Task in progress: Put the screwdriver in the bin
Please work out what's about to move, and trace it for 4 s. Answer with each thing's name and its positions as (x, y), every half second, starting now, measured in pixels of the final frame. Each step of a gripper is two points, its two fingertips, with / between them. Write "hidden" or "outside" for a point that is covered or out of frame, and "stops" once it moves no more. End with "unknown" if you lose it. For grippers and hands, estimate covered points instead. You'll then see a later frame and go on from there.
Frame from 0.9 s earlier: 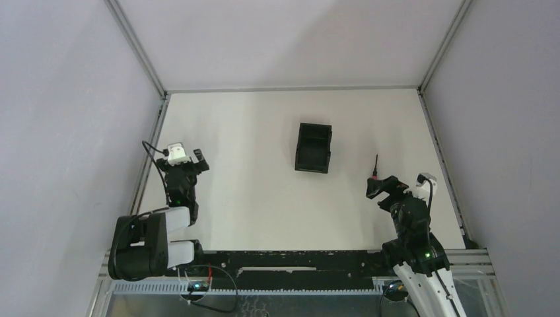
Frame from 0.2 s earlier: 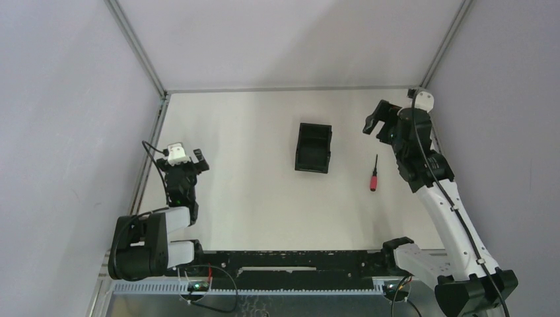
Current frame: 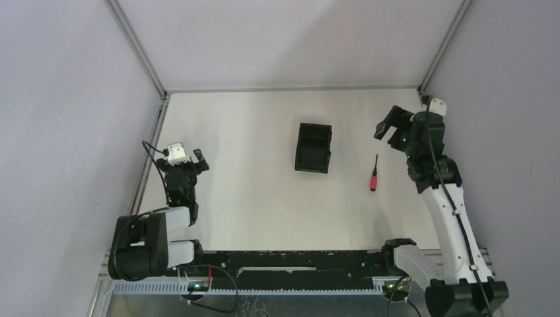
red-handled screwdriver: (374, 174) (374, 174) (372, 168) (337, 147) (313, 136) (313, 148) (315, 153) stops
right gripper: (376, 137)/(396, 147) (363, 168)/(382, 174) (369, 166)/(375, 167) (335, 146)/(340, 146) (310, 134)/(316, 134) (308, 145)/(314, 143) (307, 140)/(323, 140) (337, 152)/(356, 156) (356, 187)/(373, 195)

